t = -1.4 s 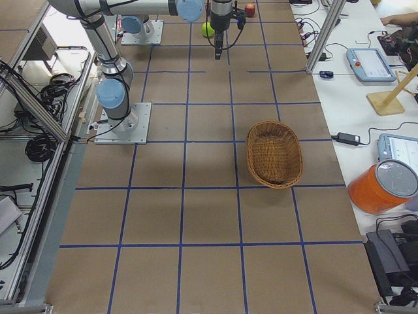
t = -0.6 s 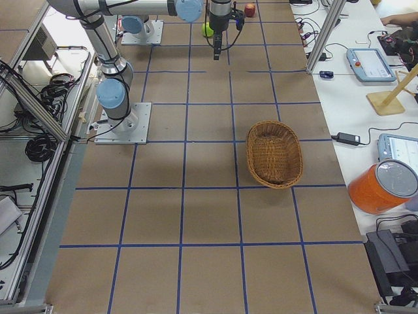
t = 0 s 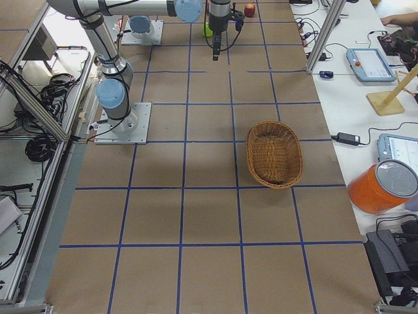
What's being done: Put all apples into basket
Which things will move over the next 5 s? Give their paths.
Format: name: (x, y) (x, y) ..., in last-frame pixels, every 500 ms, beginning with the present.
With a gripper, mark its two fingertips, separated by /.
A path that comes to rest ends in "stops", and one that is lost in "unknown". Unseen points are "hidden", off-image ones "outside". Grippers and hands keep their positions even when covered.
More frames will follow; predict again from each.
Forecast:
green apple: (208, 29) (208, 29) (208, 29) hidden (225, 39) (232, 59) (233, 63) stops
robot's left gripper: (215, 3)/(215, 11) (210, 20)/(210, 28) (208, 26)/(209, 34) (212, 26)/(214, 33) (224, 36)/(230, 43) (228, 58)/(238, 63) (227, 57)/(238, 63) (229, 23)/(236, 32) outside/(223, 4) outside (212, 5)/(208, 11)
robot's right gripper: (216, 48)/(215, 60) (216, 48)/(215, 60) (216, 48)/(215, 60) (215, 49)/(214, 61) (210, 51)/(209, 64) (211, 54)/(210, 67) (216, 59)/(216, 72) (226, 57)/(225, 70) (232, 53)/(228, 65) (236, 54)/(232, 65) (236, 57)/(232, 68)

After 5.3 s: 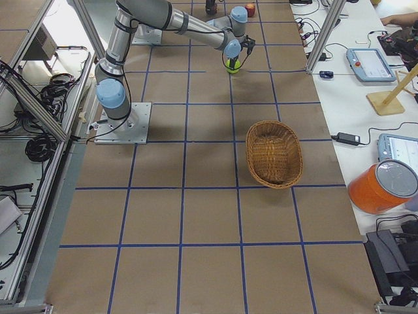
green apple: (233, 66) (234, 65) (240, 71) (252, 84) (263, 97) (268, 120) (271, 149) (274, 167) (275, 171) stops
dark purple apple: (211, 9) (219, 7) (223, 14) (223, 28) (224, 42) (225, 51) (227, 59) (227, 63) stops
robot's left gripper: (213, 7)/(210, 13) (220, 6)/(218, 11) (224, 13)/(225, 19) (221, 32)/(226, 38) (223, 52)/(230, 58) (227, 58)/(235, 64) (236, 35)/(244, 42) (247, 3)/(249, 12) outside/(248, 1) (250, 3)/(248, 10) (251, 9)/(249, 15)
robot's right gripper: (236, 59)/(232, 69) (236, 59)/(232, 70) (233, 61)/(230, 70) (247, 64)/(243, 74) (264, 87)/(261, 99) (268, 121)/(268, 134) (270, 147)/(273, 161) (272, 161)/(277, 176) (265, 141)/(271, 157) (257, 91)/(264, 105) (246, 60)/(250, 72)

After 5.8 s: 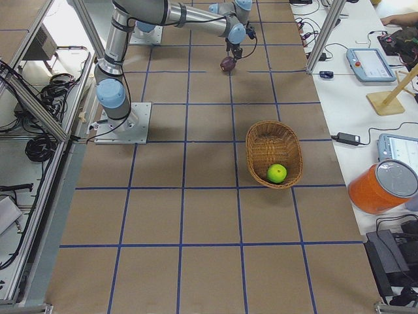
dark purple apple: (227, 63) (227, 63) (236, 70) (250, 81) (262, 96) (267, 125) (271, 153) (271, 155) stops
red apple: hidden (222, 16) (222, 22) (222, 34) (223, 45) (224, 57) (225, 68) stops
robot's left gripper: (239, 4)/(239, 10) (224, 14)/(226, 20) (221, 22)/(225, 28) (220, 31)/(226, 37) (221, 51)/(230, 56) (223, 61)/(231, 66) (229, 53)/(238, 59) (228, 18)/(233, 27) outside outside outside
robot's right gripper: (228, 51)/(234, 62) (222, 57)/(229, 67) (225, 61)/(231, 70) (241, 64)/(245, 73) (264, 95)/(266, 107) (271, 133)/(272, 145) (270, 150)/(271, 163) (270, 145)/(271, 161) (264, 98)/(265, 112) (247, 64)/(246, 76) (237, 55)/(235, 67)

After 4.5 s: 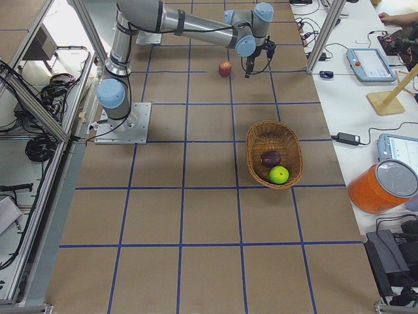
red apple: (225, 69) (225, 69) (225, 69) (226, 70) (237, 80) (248, 89) (257, 101) (260, 116) (263, 132) (265, 142) (265, 142)
robot's right gripper: (248, 66)/(247, 77) (238, 55)/(236, 67) (232, 60)/(230, 71) (227, 62)/(225, 73) (227, 63)/(225, 71) (242, 64)/(239, 74) (262, 102)/(262, 113) (268, 131)/(270, 142) (265, 135)/(266, 147) (261, 120)/(262, 136) (238, 74)/(239, 89)

